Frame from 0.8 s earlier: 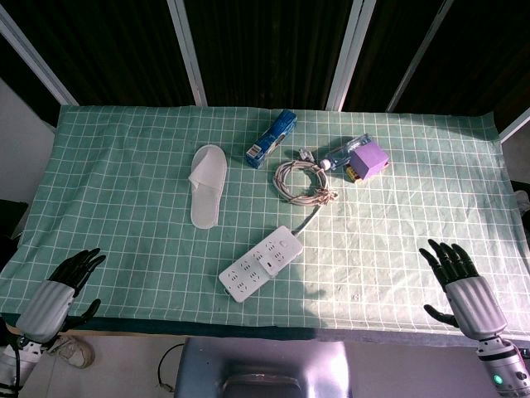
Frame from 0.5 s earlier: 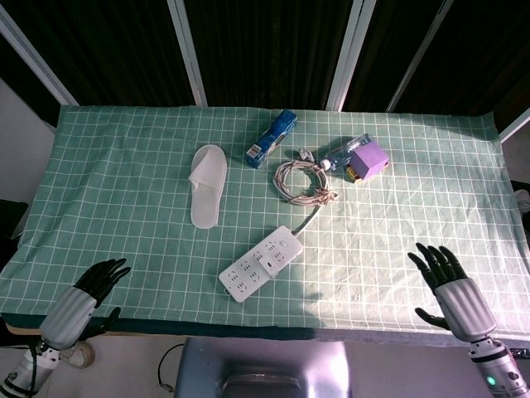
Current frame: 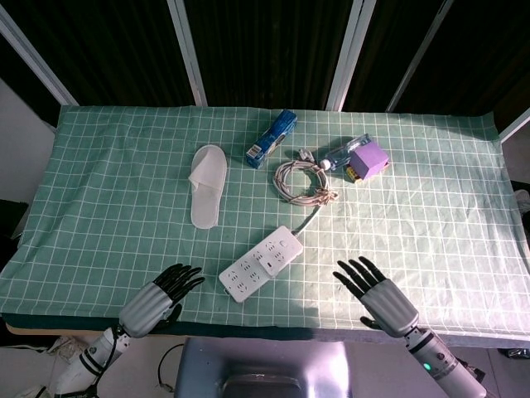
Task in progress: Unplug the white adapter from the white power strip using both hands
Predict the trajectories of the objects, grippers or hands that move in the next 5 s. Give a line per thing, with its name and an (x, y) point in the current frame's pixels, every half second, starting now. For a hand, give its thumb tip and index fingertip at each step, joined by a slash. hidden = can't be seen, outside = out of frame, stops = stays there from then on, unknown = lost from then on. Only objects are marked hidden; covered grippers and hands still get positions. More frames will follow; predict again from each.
left robot hand: (180, 305)/(205, 279) (223, 308)/(248, 284) (231, 305)/(255, 283) (231, 306)/(255, 284) (231, 306)/(255, 285) (230, 306)/(255, 285) (230, 306)/(254, 284) (230, 306)/(254, 284) (227, 301)/(252, 278) (204, 283)/(226, 258) (165, 263)/(181, 232)
right robot hand: (361, 318)/(334, 273) (314, 300)/(283, 257) (302, 296)/(272, 255) (292, 293)/(260, 254) (282, 288)/(248, 254) (275, 283)/(243, 254) (273, 279)/(250, 258) (272, 276)/(253, 261) (292, 269)/(273, 253) (332, 263)/(317, 246) (361, 265)/(352, 253)

